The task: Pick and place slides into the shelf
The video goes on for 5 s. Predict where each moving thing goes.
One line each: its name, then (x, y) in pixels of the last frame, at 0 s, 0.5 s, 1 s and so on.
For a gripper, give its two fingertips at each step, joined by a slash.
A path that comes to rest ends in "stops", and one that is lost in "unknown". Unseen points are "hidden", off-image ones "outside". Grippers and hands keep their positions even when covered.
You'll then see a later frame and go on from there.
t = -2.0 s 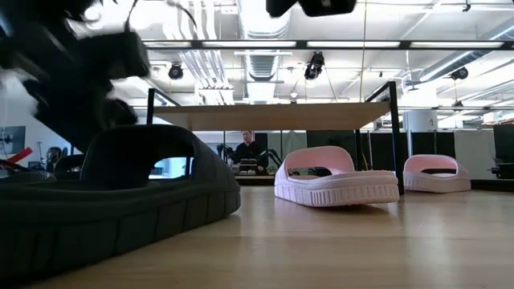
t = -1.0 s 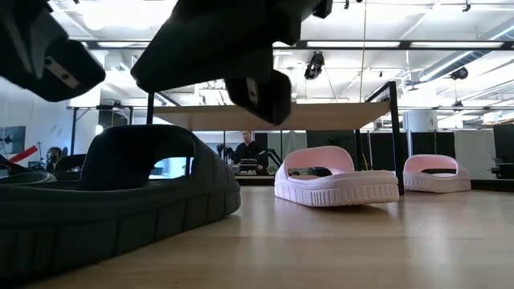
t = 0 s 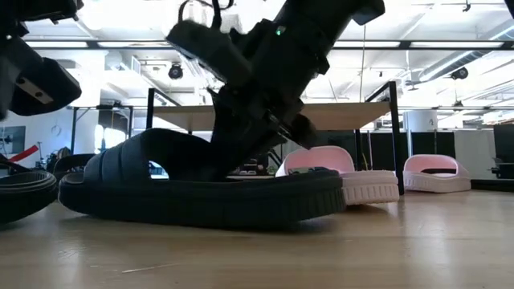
black slide sandal: (199, 185) (199, 185) (170, 184) (162, 184) (167, 184) (196, 185) stops
robot's left gripper: outside (105, 164)/(105, 164) (181, 150)/(181, 150) (190, 113)/(190, 113) (125, 163)/(125, 163) (182, 180)/(182, 180) (78, 122)/(78, 122) (82, 126)/(82, 126) (94, 149)/(94, 149) (102, 168)/(102, 168) (112, 144)/(112, 144)
robot's right gripper: (208, 179)/(208, 179) (202, 153)/(202, 153) (205, 146)/(205, 146) (251, 132)/(251, 132) (252, 117)/(252, 117) (267, 121)/(267, 121) (269, 118)/(269, 118) (247, 98)/(247, 98) (247, 65)/(247, 65) (248, 71)/(248, 71) (254, 76)/(254, 76)

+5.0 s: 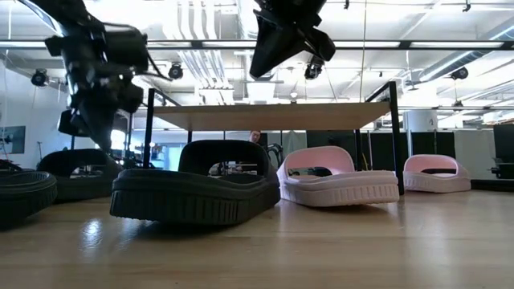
robot's left gripper: (112, 144)/(112, 144) (98, 114)/(98, 114) (87, 85)/(83, 80) (47, 120)/(39, 120) (72, 70)/(62, 66) (85, 85)/(73, 85) (73, 122)/(70, 129) (66, 130)/(62, 132) (68, 151)/(65, 158) (79, 163)/(79, 172) (88, 161)/(88, 168)
robot's right gripper: (254, 76)/(254, 76) (255, 77)/(255, 77) (255, 78)/(255, 78) (255, 79)/(255, 79) (265, 85)/(266, 85) (266, 85)/(266, 85) (267, 86)/(267, 86) (268, 88)/(269, 88) (279, 105)/(279, 105) (275, 103)/(275, 103) (275, 103)/(275, 103)

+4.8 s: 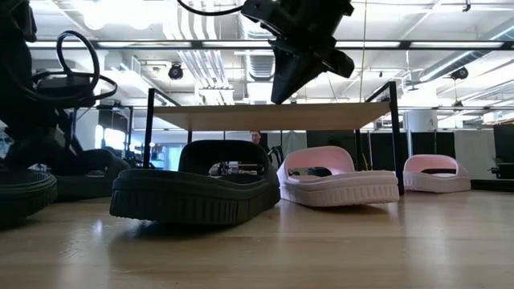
black slide sandal: (76, 176) (70, 169) (60, 130) (72, 91) (125, 82) (161, 124) (170, 157) (177, 171) (178, 177) stops
wooden shelf with black frame: (273, 136) (273, 136) (277, 136) (280, 136) (280, 136) (281, 136) (286, 136) stops
robot's left gripper: (85, 162)/(85, 171) (90, 163)/(90, 163) (83, 127)/(83, 128) (105, 107)/(105, 107) (156, 97)/(156, 97) (179, 142)/(179, 142) (188, 149)/(189, 151) (181, 138)/(186, 144) (118, 69)/(107, 58) (32, 38)/(8, 18) outside
robot's right gripper: (275, 103)/(275, 103) (275, 103)/(275, 103) (275, 103)/(275, 103) (276, 103)/(276, 103) (278, 102)/(278, 102) (281, 103)/(281, 103) (286, 105)/(286, 105) (286, 105)/(286, 105) (303, 80)/(303, 80) (282, 62)/(283, 74) (235, 108)/(250, 106)

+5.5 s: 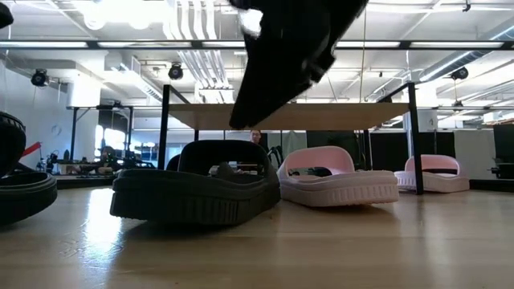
black slide sandal: (196, 185) (201, 168) (256, 152) (265, 147) (250, 149) (257, 159) (258, 172) (252, 178) stops
black slide sandal: (178, 177) (178, 177) (186, 177) (193, 177) stops
robot's right gripper: (234, 130)/(246, 127) (229, 149)/(242, 138) (258, 155)/(259, 155) (274, 145)/(275, 145) (254, 142)/(254, 142) (260, 149)/(261, 149) (255, 158)/(264, 149) (243, 150)/(256, 142) (328, 150)/(336, 148) (360, 202)/(360, 202) (329, 177)/(329, 177)

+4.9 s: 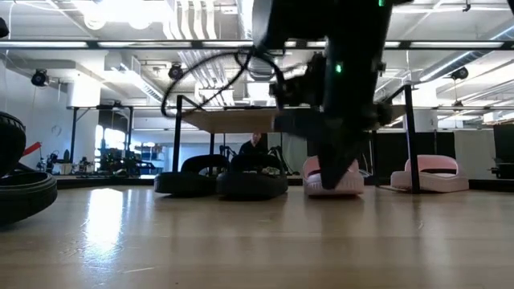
robot's left gripper: outside outside outside (13, 60)/(1, 44) (58, 71)/(57, 60) (91, 63)/(95, 48) (109, 67)/(111, 49) (116, 41)/(114, 19) (150, 9)/outside (150, 83)/(152, 71) (168, 117)/(174, 108)
robot's right gripper: (332, 191)/(332, 191) (452, 108)/(452, 108) (469, 95)/(469, 95) (467, 87)/(467, 87) (433, 108)/(433, 108) (400, 108)/(400, 108) (394, 116)/(394, 116) (382, 113)/(382, 113) stops

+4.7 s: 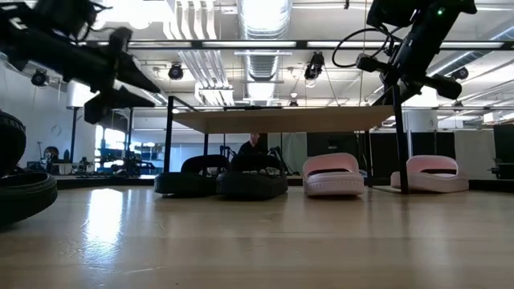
robot's left gripper: (154, 103)/(159, 93) (172, 116)/(177, 108) (171, 112)/(176, 103) (177, 115)/(182, 106) (161, 102)/(164, 90) (168, 113)/(171, 101) (142, 113)/(145, 102) (131, 93)/(130, 81) (127, 112)/(129, 100) (130, 120)/(134, 109) (130, 114)/(133, 103)
robot's right gripper: (381, 115)/(382, 115) (385, 117)/(385, 117) (384, 117)/(384, 117) (384, 125)/(384, 125) (383, 124)/(383, 124) (417, 98)/(417, 98) (481, 85)/(485, 85) (476, 102)/(484, 95) (465, 99)/(486, 102) (452, 93)/(478, 102) (464, 119)/(482, 117)

